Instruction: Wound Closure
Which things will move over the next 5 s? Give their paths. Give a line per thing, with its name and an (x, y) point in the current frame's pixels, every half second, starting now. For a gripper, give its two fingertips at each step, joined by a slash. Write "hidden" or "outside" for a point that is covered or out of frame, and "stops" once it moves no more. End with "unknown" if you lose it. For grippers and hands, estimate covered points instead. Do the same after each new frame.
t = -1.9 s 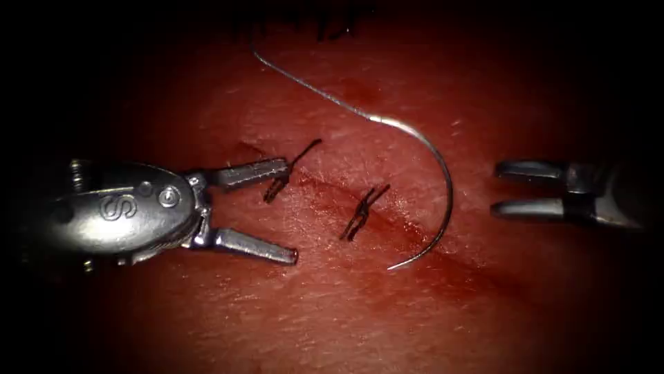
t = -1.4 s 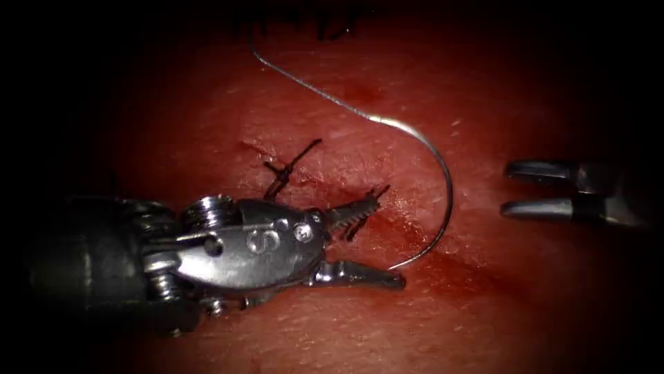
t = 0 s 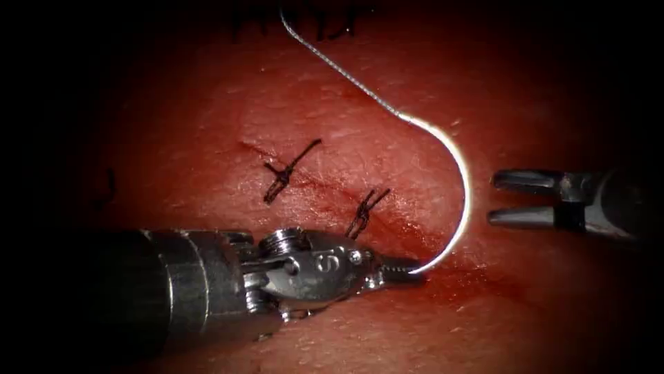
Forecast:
curved suture needle: (444, 191) (434, 171) (444, 168) (461, 192) (455, 203) (449, 214) (425, 224) (400, 236) (386, 247) (380, 239) (391, 221)
pale blue suture thread: (334, 64) (328, 43) (382, 36) (402, 47) (367, 68) (332, 90) (322, 109) (337, 119) (368, 140) (249, 133) (272, 164)
left gripper: (422, 265)/(425, 277) (406, 249)/(410, 265) (398, 233)/(398, 248) (407, 257)/(407, 273) (385, 214)/(403, 304) (362, 171)/(400, 335) (380, 166)/(395, 295) (407, 192)/(402, 297) (405, 237)/(395, 290) (404, 253)/(400, 267) (413, 235)/(413, 249)
right gripper: (492, 179)/(489, 217) (514, 140)/(490, 214) (506, 132)/(477, 205) (493, 125)/(464, 197) (476, 142)/(460, 194) (460, 160)/(455, 190) (444, 168)/(441, 197) (425, 175)/(424, 206) (416, 186)/(420, 216) (407, 198)/(408, 229) (424, 126)/(399, 203)

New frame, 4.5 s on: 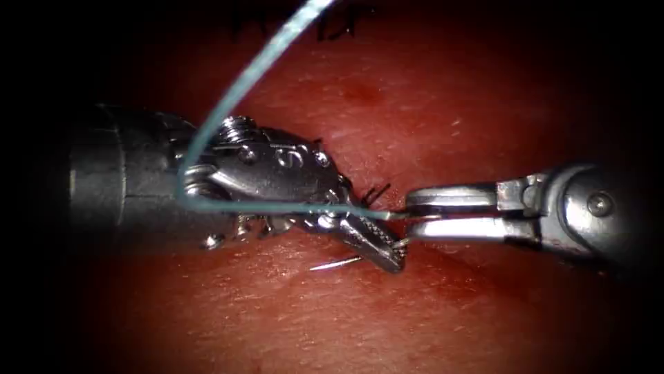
curved suture needle: (380, 239) (391, 221) (404, 201) (397, 195) (417, 193) (464, 181) (494, 169) (499, 166) (490, 171) (478, 178) (463, 190)
pale blue suture thread: (249, 133) (272, 164) (296, 175) (300, 188) (362, 213) (430, 211) (508, 229) (520, 253) (509, 267) (502, 278) (500, 284)
left gripper: (404, 253)/(400, 267) (413, 235)/(413, 249) (423, 214)/(425, 226) (420, 204)/(422, 216) (402, 180)/(421, 228) (394, 204)/(421, 274) (436, 289)/(438, 308) (449, 301)/(450, 311) (441, 287)/(442, 296) (435, 279)/(435, 289) (432, 280)/(432, 291)
right gripper: (407, 198)/(408, 229) (424, 126)/(399, 203) (436, 78)/(397, 172) (424, 92)/(390, 157) (427, 116)/(413, 142) (473, 104)/(461, 128) (500, 101)/(490, 123) (498, 106)/(490, 126) (488, 110)/(481, 130) (476, 119)/(469, 138) (460, 135)/(453, 153)

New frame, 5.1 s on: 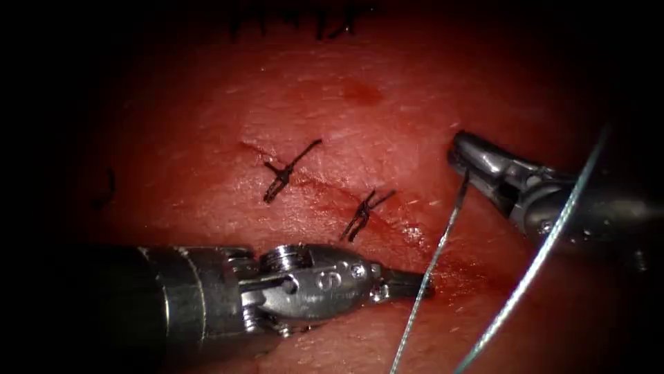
curved suture needle: (460, 192) (445, 220) (445, 225) (466, 196) (473, 179) (471, 177) (469, 175) (461, 199) (449, 219) (441, 233) (448, 225)
pale blue suture thread: (500, 286) (492, 279) (492, 265) (504, 239) (516, 166) (495, 81) (480, 57) (501, 70) (423, 89) (376, 99) (450, 77)
left gripper: (432, 280)/(432, 291) (430, 275)/(430, 285) (428, 274)/(427, 284) (424, 280)/(423, 289) (419, 283)/(418, 292) (417, 283)/(416, 292) (415, 283)/(414, 293) stops
right gripper: (456, 138)/(450, 156) (444, 169)/(436, 186) (441, 177)/(433, 193) (454, 148)/(447, 166) (464, 123)/(453, 140) (473, 112)/(461, 126) (477, 117)/(462, 130) (464, 140)/(449, 153) (452, 151)/(433, 172) (445, 153)/(420, 185) (460, 117)/(424, 169)

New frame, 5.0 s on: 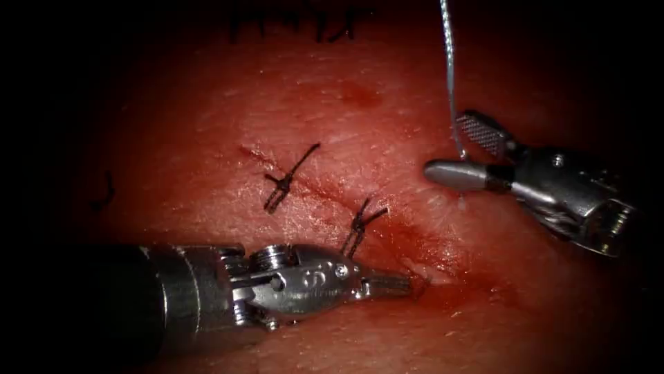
curved suture needle: (448, 225) (452, 221) (453, 225) (445, 239) (449, 232) (449, 229) (430, 266) (403, 315) (406, 296) (429, 238) (451, 180)
pale blue suture thread: (450, 77) (477, 71) (507, 72) (503, 77) (504, 71) (499, 70) (482, 92) (476, 121) (472, 130) (463, 130) (454, 130)
left gripper: (411, 279)/(410, 291) (409, 281)/(408, 292) (409, 282)/(408, 293) (400, 285)/(399, 296) (408, 283)/(404, 314) (426, 283)/(420, 313) (416, 297)/(411, 317) (396, 336)/(387, 354) (403, 332)/(394, 351) (427, 292)/(421, 313) (451, 252)/(448, 275)
right gripper: (460, 117)/(424, 169) (474, 120)/(446, 156) (458, 146)/(446, 160) (458, 150)/(439, 174) (478, 126)/(453, 160) (481, 126)/(456, 159) (478, 129)/(455, 163) (488, 134)/(468, 169) (500, 142)/(481, 178) (506, 150)/(491, 185) (513, 158)/(501, 192)

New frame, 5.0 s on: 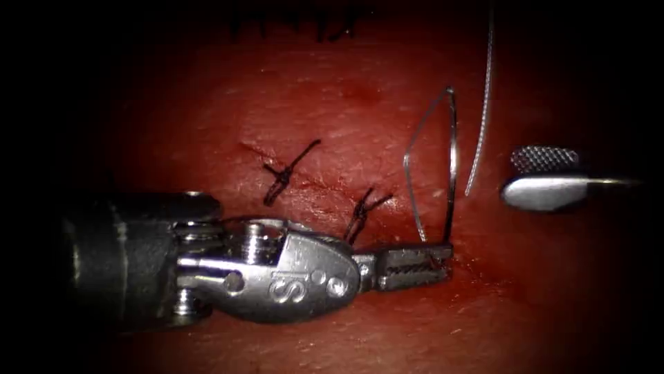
curved suture needle: (451, 180) (458, 203) (469, 207) (480, 206) (488, 208) (480, 222) (470, 236) (471, 231) (449, 213) (436, 214) (425, 231)
pale blue suture thread: (454, 130) (456, 139) (460, 140) (464, 140) (466, 140) (463, 138) (460, 140) (469, 135) (460, 138) (465, 153) (474, 164)
left gripper: (451, 252)/(448, 275) (458, 278)/(455, 300) (447, 259)/(453, 322) (432, 229)/(449, 345) (420, 213)/(442, 352) (418, 253)/(424, 299) (433, 258)/(432, 264) (423, 252)/(421, 258) (409, 267)/(406, 271) (401, 280)/(397, 285) (405, 299)/(401, 306)
right gripper: (513, 158)/(501, 192) (472, 177)/(457, 206) (465, 174)/(452, 197) (467, 166)/(457, 183) (467, 157)/(459, 171) (457, 149)/(451, 167) (448, 146)/(440, 167) (455, 138)/(445, 157) (445, 125)/(435, 141) (430, 128)/(420, 147) (415, 148)/(406, 170)

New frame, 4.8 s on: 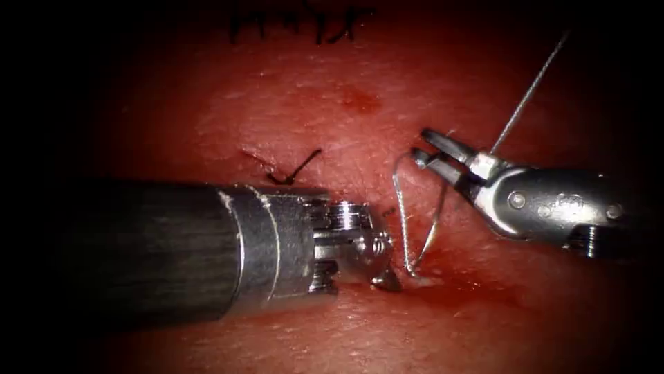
curved suture needle: (431, 219) (417, 248) (431, 235) (434, 233) (432, 234) (432, 232) (434, 228) (438, 224) (441, 222) (442, 221) (431, 223)
pale blue suture thread: (469, 161) (480, 169) (473, 162) (472, 160) (469, 158) (469, 154) (469, 151) (469, 149) (469, 147) stops
left gripper: (399, 284)/(395, 289) (414, 323)/(410, 331) (382, 341)/(380, 352) (387, 322)/(385, 334) (374, 346)/(372, 358) (384, 352)/(382, 363) stops
right gripper: (423, 133)/(413, 155) (402, 170)/(395, 193) (421, 156)/(411, 178) (430, 153)/(419, 173) (427, 161)/(417, 181) (432, 160)/(420, 179) (433, 160)/(422, 179) (437, 156)/(427, 174) (440, 153)/(431, 171) (441, 155)/(433, 172) (425, 159)/(418, 176)

